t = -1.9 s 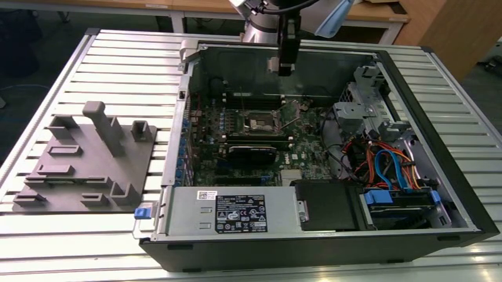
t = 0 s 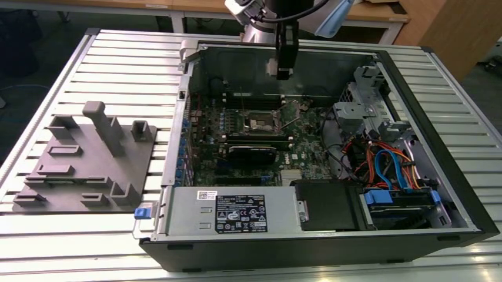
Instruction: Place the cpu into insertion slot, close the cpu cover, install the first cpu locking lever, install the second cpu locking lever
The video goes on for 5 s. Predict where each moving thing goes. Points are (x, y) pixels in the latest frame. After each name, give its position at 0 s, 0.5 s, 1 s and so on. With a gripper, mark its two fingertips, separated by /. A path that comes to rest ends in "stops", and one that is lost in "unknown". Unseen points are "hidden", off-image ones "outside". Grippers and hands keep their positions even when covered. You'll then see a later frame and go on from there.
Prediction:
silver cpu chip: (280, 67) (280, 68) (279, 68) (279, 69) (279, 69) (279, 69) (277, 71) (275, 73) (273, 77) (272, 79) (271, 81)
gripper: (280, 85)/(279, 70) (280, 86)/(278, 71) (280, 86)/(278, 71) (280, 86)/(278, 71) (280, 86)/(278, 71) (280, 86)/(278, 71) (278, 87)/(276, 72) (276, 90)/(273, 74) (274, 93)/(272, 78) (273, 96)/(271, 81) (273, 97)/(270, 82)

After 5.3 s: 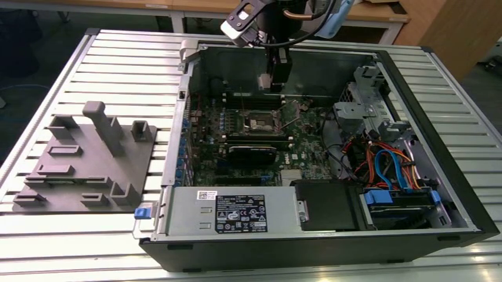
silver cpu chip: (271, 81) (271, 81) (271, 81) (271, 82) (271, 83) (271, 84) (270, 86) (269, 88) (268, 91) (267, 94) (267, 97)
gripper: (273, 97)/(270, 82) (273, 97)/(270, 82) (273, 97)/(270, 82) (273, 97)/(270, 82) (273, 98)/(270, 83) (272, 99)/(270, 84) (272, 100)/(270, 85) (271, 103)/(268, 88) (269, 106)/(267, 91) (269, 109)/(266, 94) (268, 111)/(266, 96)

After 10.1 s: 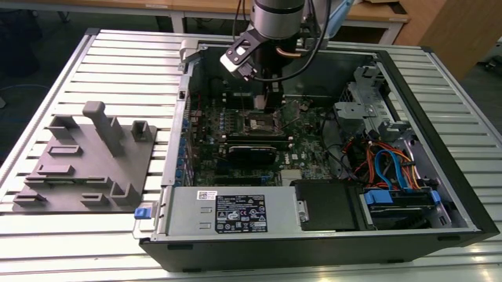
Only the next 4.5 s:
silver cpu chip: (266, 103) (265, 105) (265, 107) (265, 107) (265, 108) (265, 110) (264, 111) (264, 114) stops
gripper: (267, 117)/(265, 102) (267, 120)/(265, 105) (267, 121)/(265, 107) (266, 121)/(265, 107) (266, 121)/(264, 107) (266, 122)/(264, 108) (266, 125)/(264, 110) (265, 127)/(263, 113) stops

